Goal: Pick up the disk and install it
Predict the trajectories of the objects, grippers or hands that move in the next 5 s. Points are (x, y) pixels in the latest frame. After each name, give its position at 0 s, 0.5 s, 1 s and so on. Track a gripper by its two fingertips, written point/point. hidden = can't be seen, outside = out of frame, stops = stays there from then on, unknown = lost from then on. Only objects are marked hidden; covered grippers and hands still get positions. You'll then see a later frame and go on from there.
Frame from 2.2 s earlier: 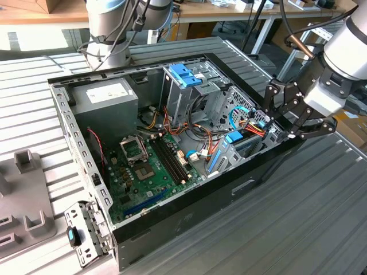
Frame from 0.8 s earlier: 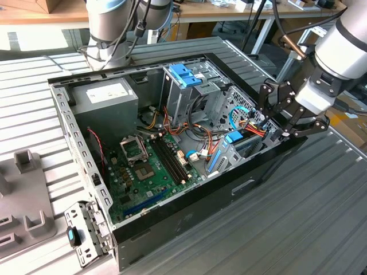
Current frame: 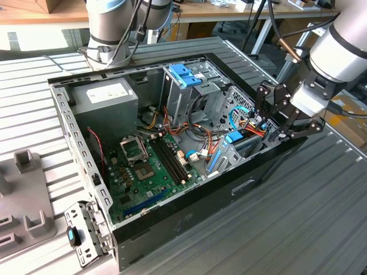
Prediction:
power cable connector with coloured wires: (264, 135) (263, 136) (263, 136) (263, 136) (261, 137) (261, 137) (261, 136) (261, 135) (259, 132) (255, 127) (251, 122)
gripper: (258, 128)/(271, 137) (258, 129)/(270, 138) (257, 129)/(270, 138) (258, 130)/(270, 138) (262, 133)/(265, 135) (262, 133)/(265, 135) (262, 133)/(265, 135) (263, 132)/(266, 134) stops

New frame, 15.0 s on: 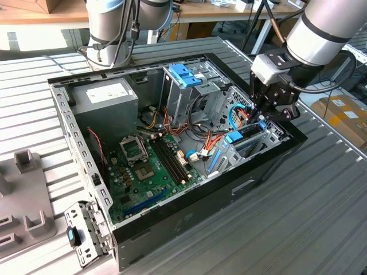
gripper: (254, 118)/(256, 120) (254, 119)/(256, 121) (255, 120)/(257, 122) (256, 121)/(257, 123) (255, 121)/(257, 124) (255, 122)/(257, 124) (255, 122)/(257, 124) (255, 123)/(256, 125) (254, 123)/(256, 125) stops

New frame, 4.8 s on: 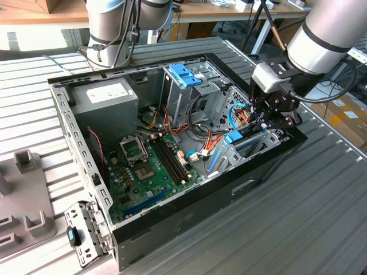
gripper: (253, 121)/(258, 128) (254, 119)/(259, 126) (255, 116)/(261, 123) (257, 117)/(260, 122) (258, 119)/(258, 119) (258, 119)/(259, 120) (258, 120)/(258, 121) stops

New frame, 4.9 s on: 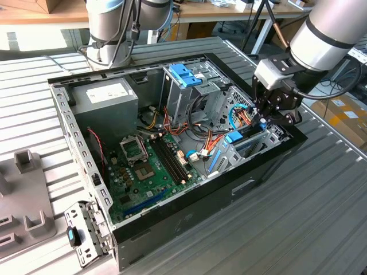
gripper: (256, 123)/(256, 123) (258, 120)/(258, 121) (261, 118)/(261, 119) (263, 117)/(263, 117) (266, 116)/(266, 116) (268, 113)/(268, 114) (269, 113)/(269, 113) (269, 113)/(269, 113) (269, 113)/(269, 113) (266, 109)/(272, 117) (264, 106)/(275, 119)

